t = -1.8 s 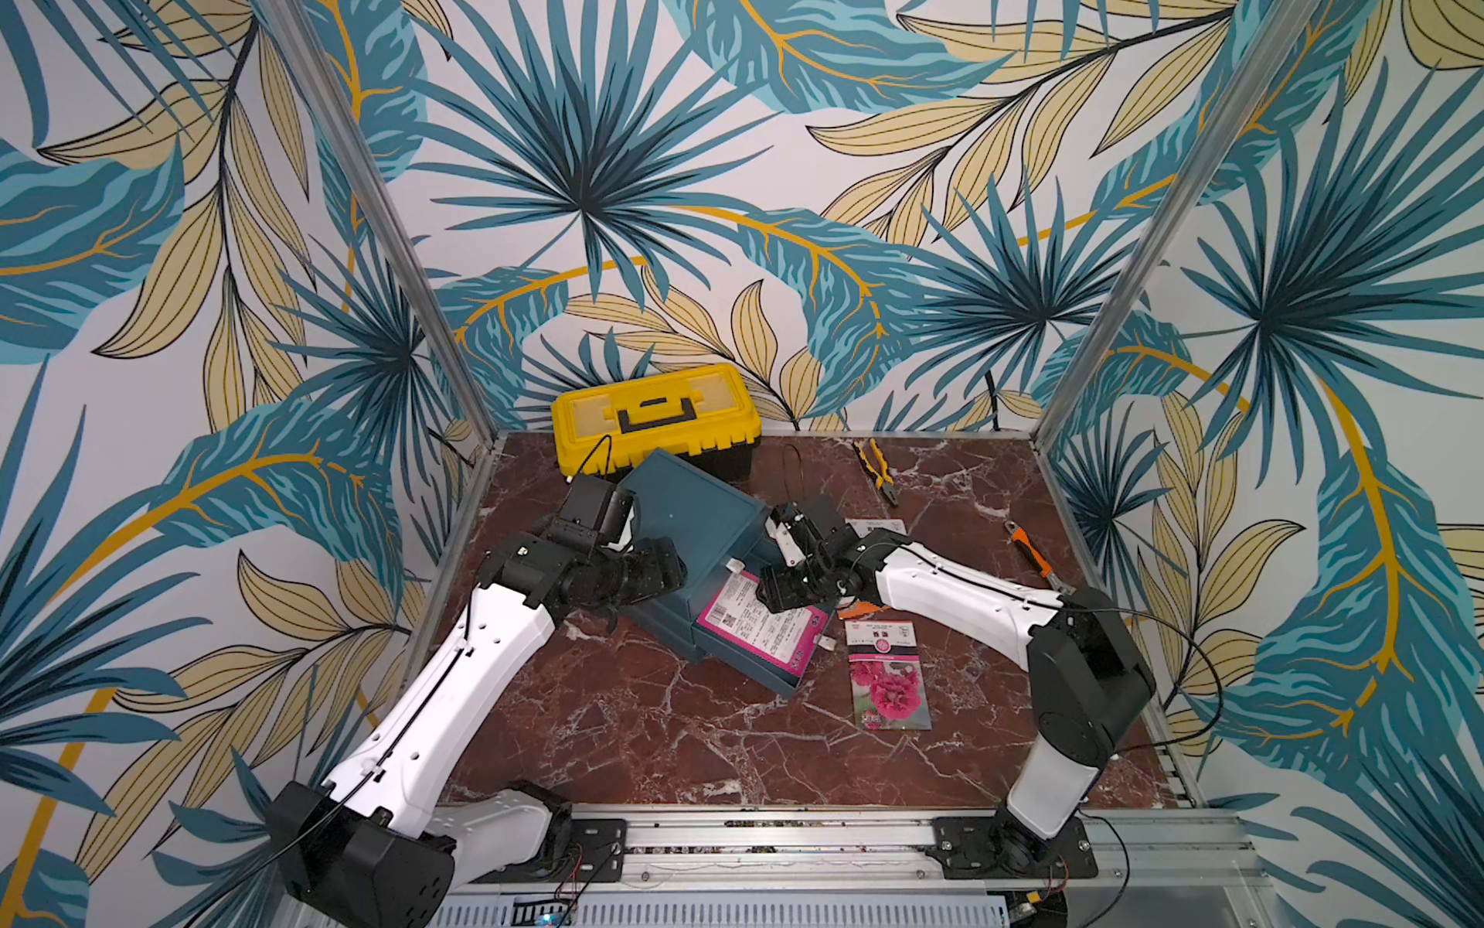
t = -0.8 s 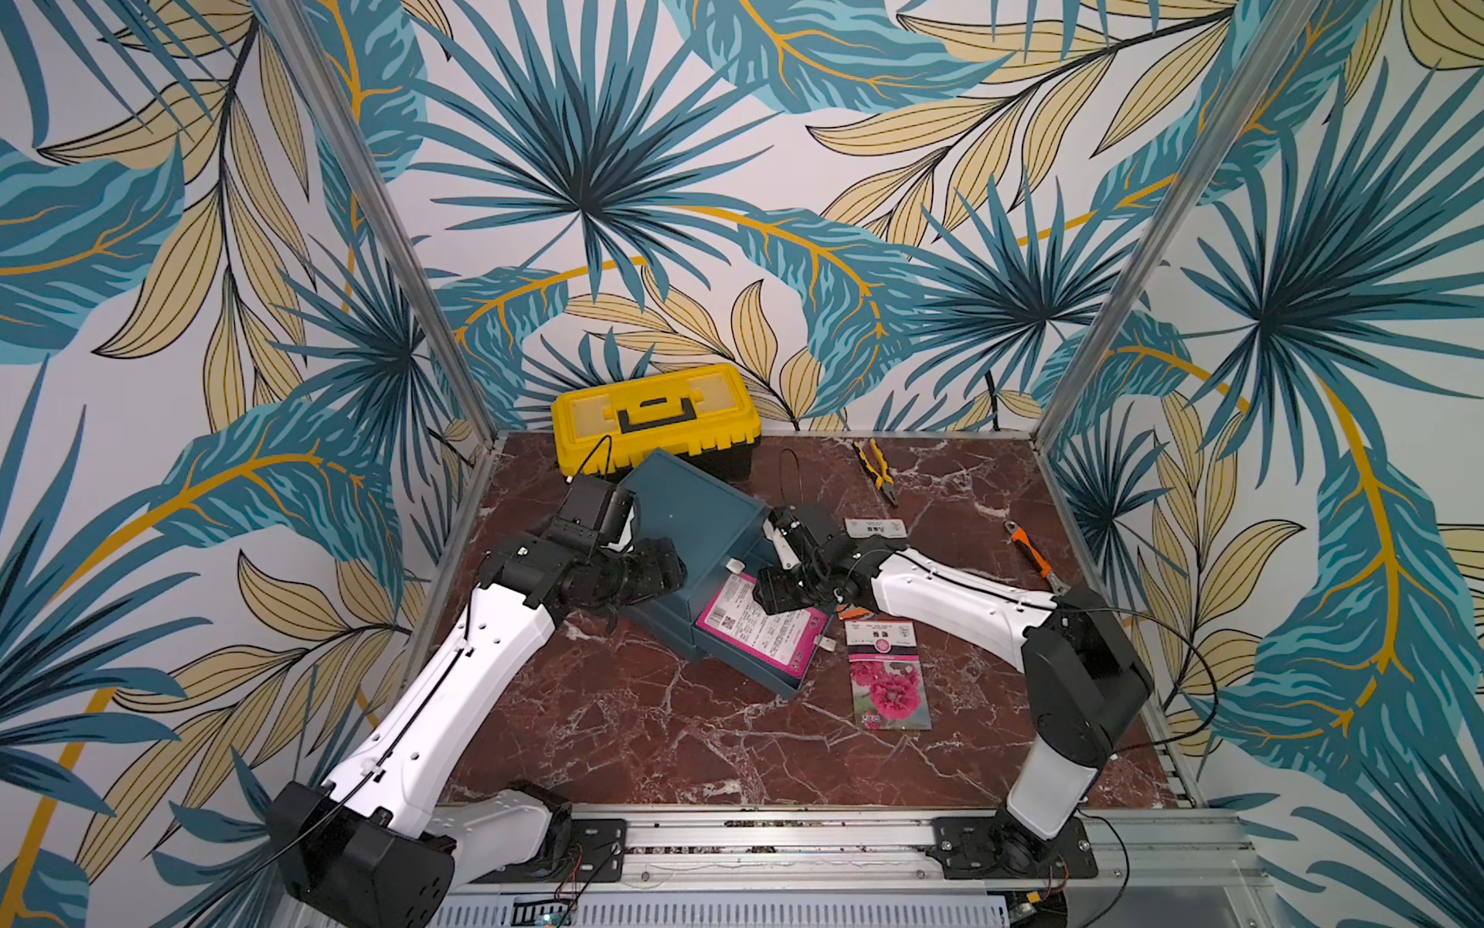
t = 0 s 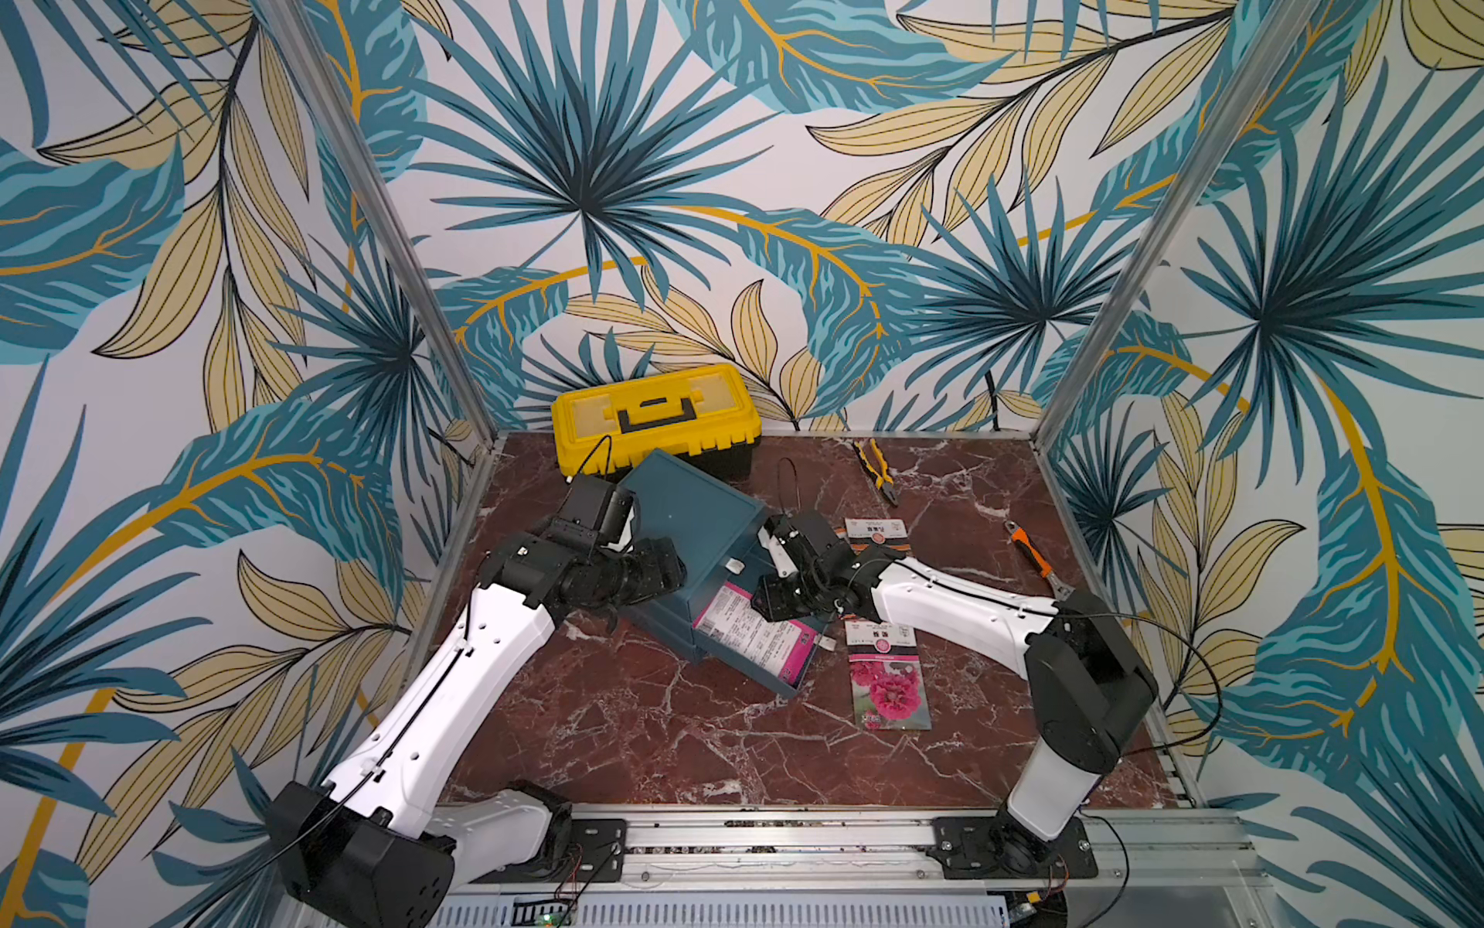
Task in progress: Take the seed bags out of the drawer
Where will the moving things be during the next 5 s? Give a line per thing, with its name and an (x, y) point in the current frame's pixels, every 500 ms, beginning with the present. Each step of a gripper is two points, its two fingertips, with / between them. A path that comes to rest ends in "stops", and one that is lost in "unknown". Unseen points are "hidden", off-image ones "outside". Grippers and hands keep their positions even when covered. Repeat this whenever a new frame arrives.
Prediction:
pink seed bag: (756, 633) (756, 633) (758, 633) (749, 633) (744, 633) (743, 631) (745, 626) (750, 623) (760, 617) (781, 616) (853, 618)
robot's right gripper: (752, 604)/(768, 601) (753, 612)/(782, 605) (754, 614)/(785, 605) (741, 620)/(766, 613) (749, 612)/(750, 612) (753, 606)/(753, 606) (754, 594)/(754, 594) (756, 594)/(757, 594) (774, 597)/(775, 597) (790, 589)/(791, 589) (868, 589)/(869, 589)

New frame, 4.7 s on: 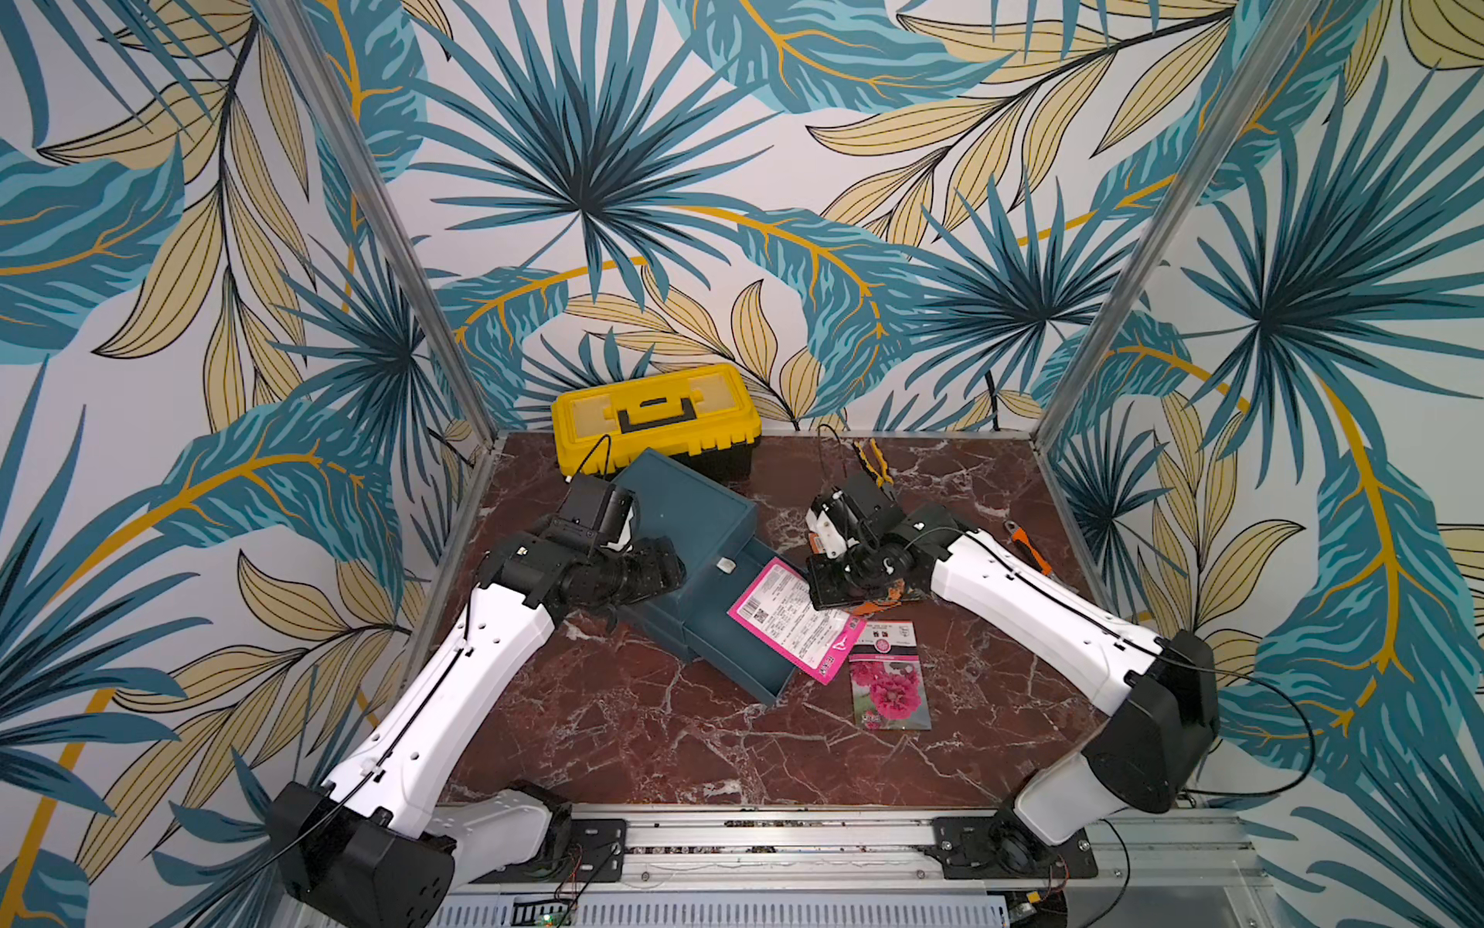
pink seed bag: (798, 619) (890, 617) (889, 670) (873, 669) stops
teal drawer: (758, 619) (758, 619) (758, 619) (758, 619) (758, 619) (758, 619) (758, 619) (754, 617) (731, 599) (696, 575) (682, 564)
robot's right gripper: (814, 594)/(814, 594) (914, 598)/(915, 598) (912, 656)/(913, 657) (913, 656)/(928, 663) (909, 649)/(933, 661) (870, 635)/(890, 647) (837, 624)/(845, 631) (820, 633)/(822, 634) (791, 607)/(792, 608) (742, 589)/(743, 589) (722, 582)/(723, 582)

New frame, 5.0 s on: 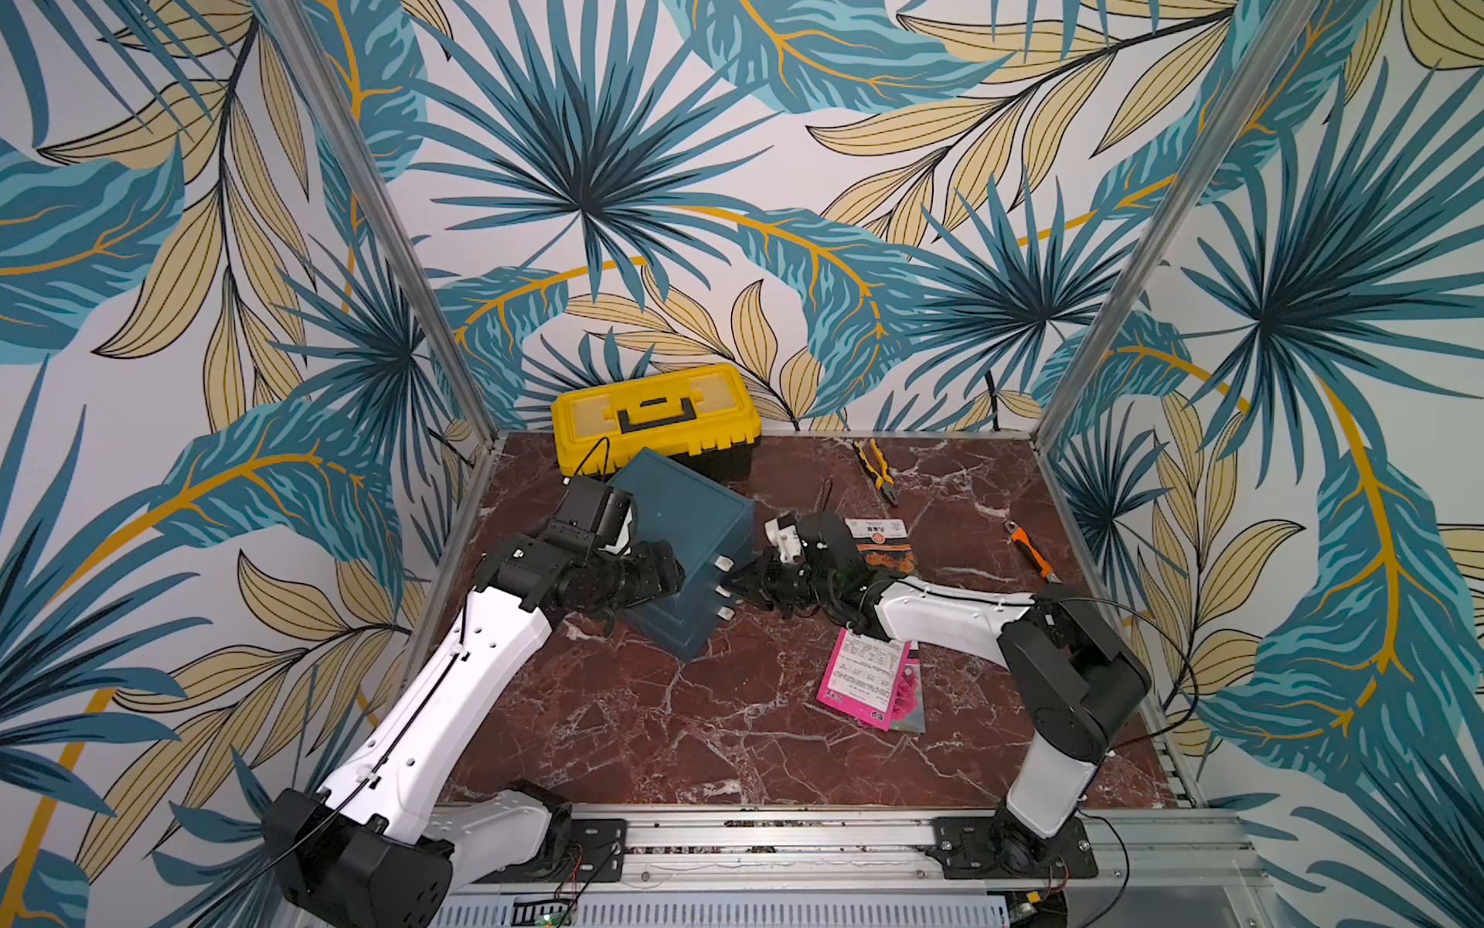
teal drawer: (682, 587) (682, 587) (682, 587) (682, 587) (682, 587) (682, 587) (682, 587) (683, 588) (708, 605) (733, 621) (747, 630)
robot's right gripper: (722, 582)/(723, 582) (735, 593)/(741, 599) (736, 616)/(745, 624) (725, 606)/(733, 615) (723, 606)/(731, 614) (723, 609)/(731, 618) (725, 614)/(734, 623) (726, 612)/(726, 613) (745, 626)/(746, 626) (783, 651)/(783, 651) (798, 657)/(799, 657)

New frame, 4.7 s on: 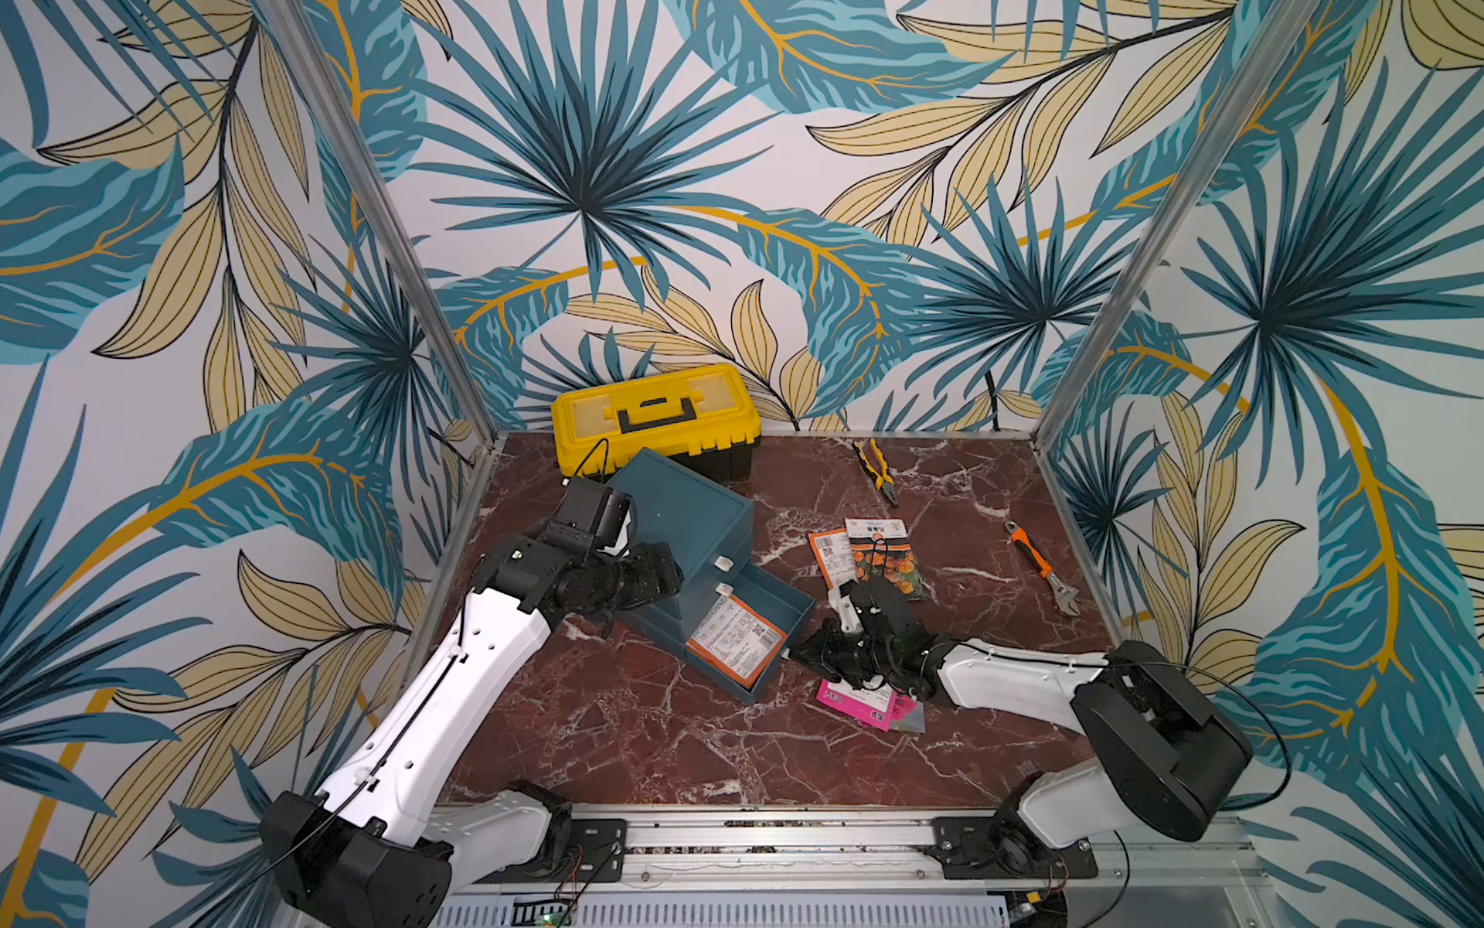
robot's right gripper: (792, 655)/(792, 655) (800, 659)/(800, 659) (804, 661)/(812, 666) (813, 619)/(839, 622) (767, 616)/(793, 612) (743, 620)/(772, 615) (739, 623)/(770, 618) (740, 622)/(766, 618) (735, 625)/(754, 624) (739, 626)/(743, 626) (741, 616)/(741, 616)

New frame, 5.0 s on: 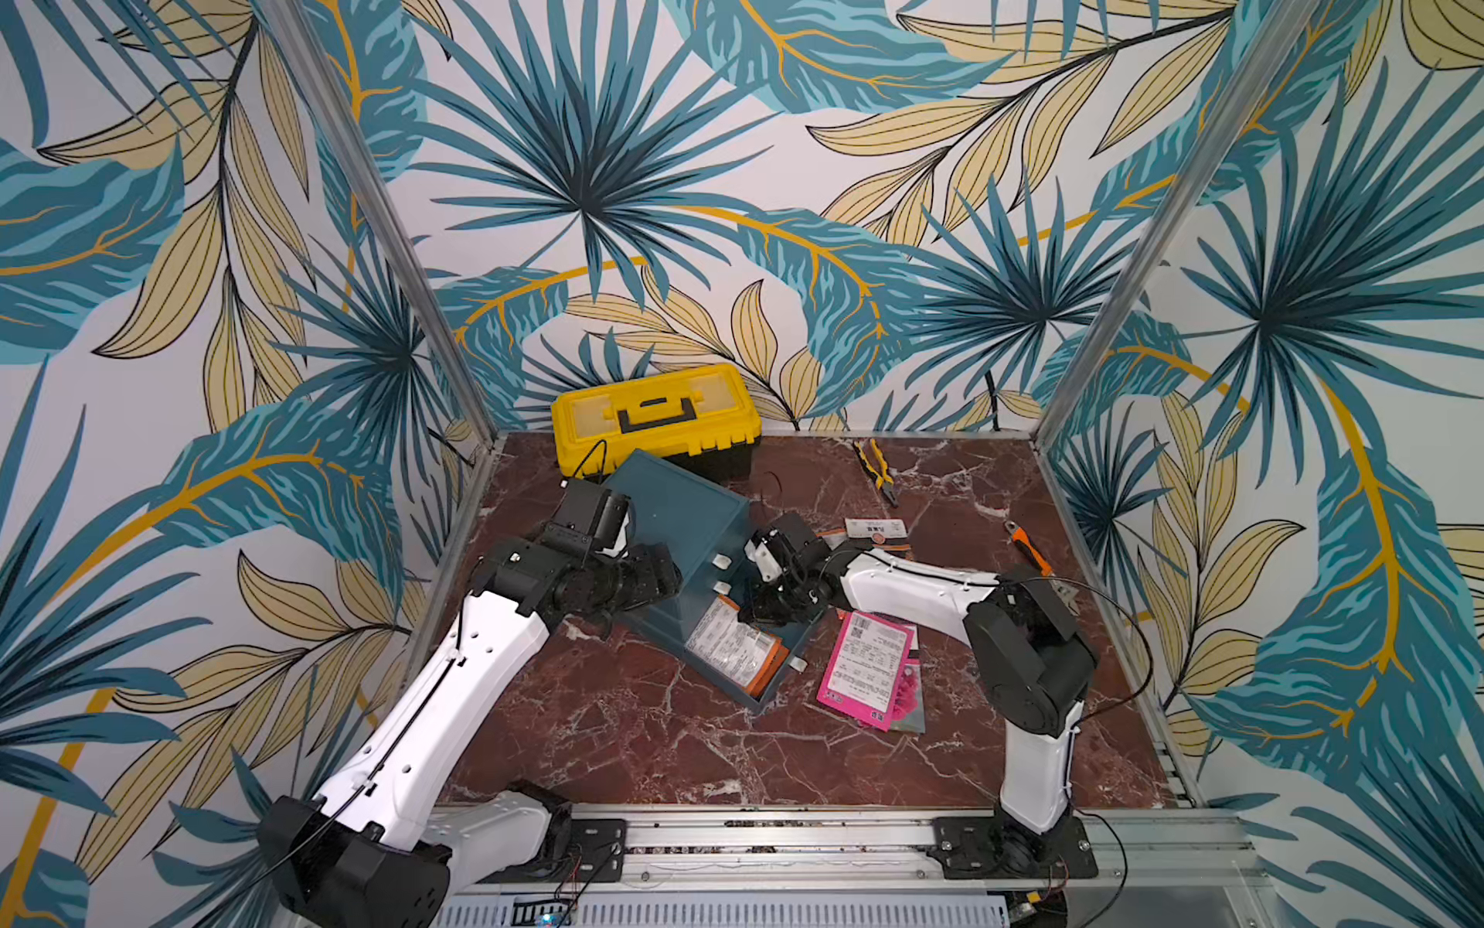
orange seed bag: (735, 645) (744, 641) (757, 636) (801, 620) (893, 582) (943, 568) (954, 569) (950, 567) (942, 571) stops
robot's right gripper: (740, 617)/(740, 617) (747, 606)/(747, 606) (769, 616)/(769, 616) (809, 603)/(809, 603) (918, 565)/(918, 565) (972, 558)/(972, 558) (977, 561)/(978, 562) (978, 563)/(994, 570) (923, 534)/(948, 543) (809, 576)/(833, 575) (764, 614)/(788, 611)

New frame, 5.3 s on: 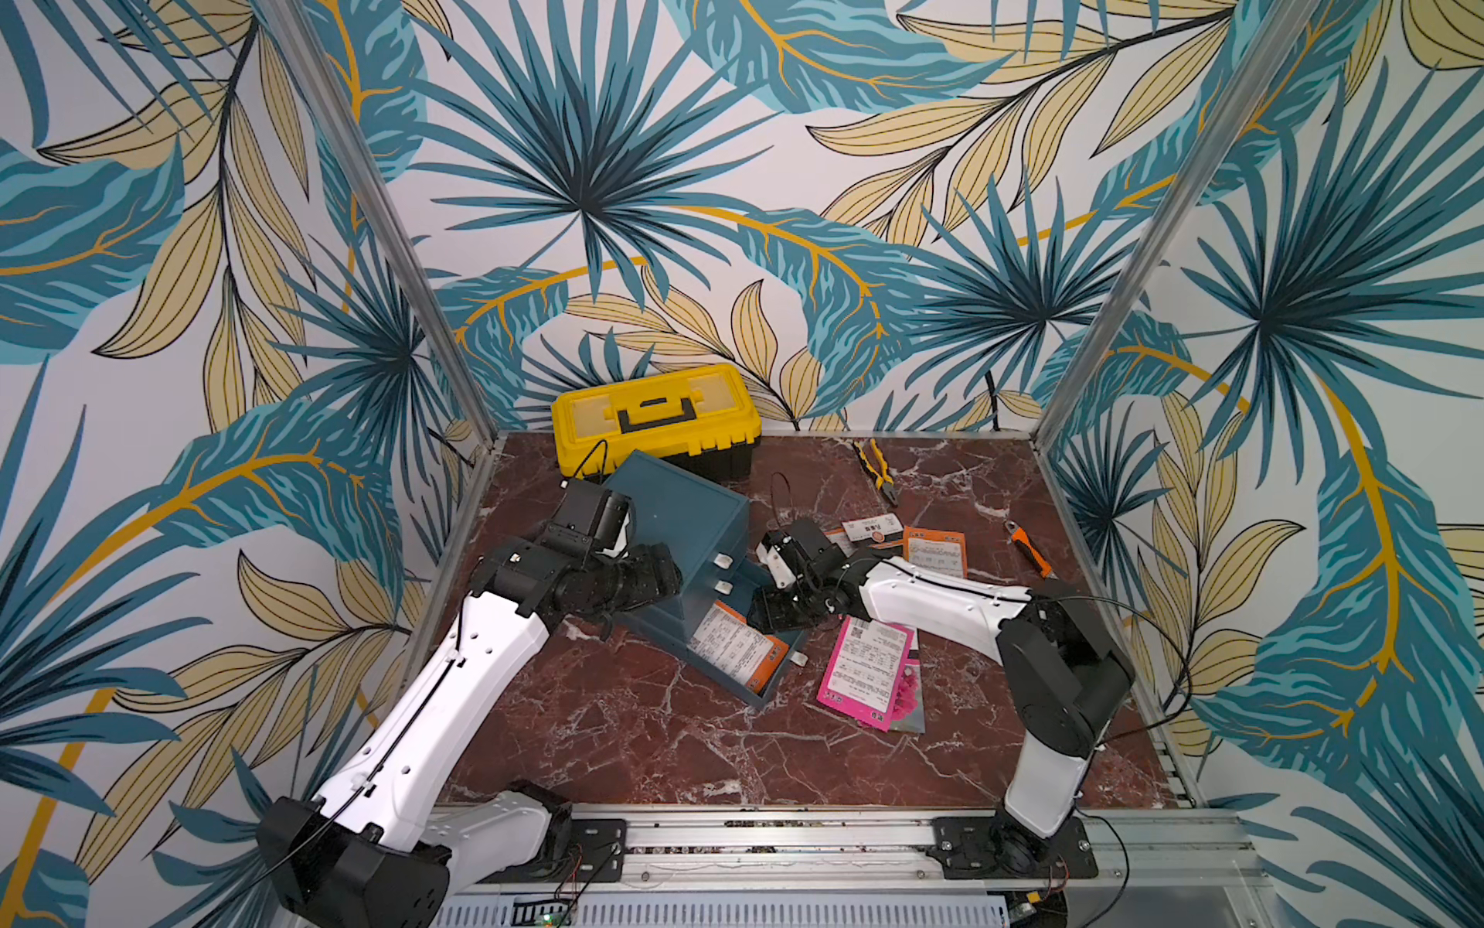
orange seed bag: (735, 647) (736, 646) (738, 645) (740, 645) (740, 645) (740, 645) (734, 647) (722, 651) (711, 653) stops
robot's right gripper: (748, 621)/(772, 617) (734, 625)/(762, 621) (734, 626)/(764, 622) (735, 626)/(768, 621) (737, 617)/(769, 611) (737, 622)/(772, 616) (733, 627)/(760, 623) (725, 636)/(738, 634) (723, 636)/(724, 636) (721, 635)/(722, 635) (725, 612)/(726, 613)

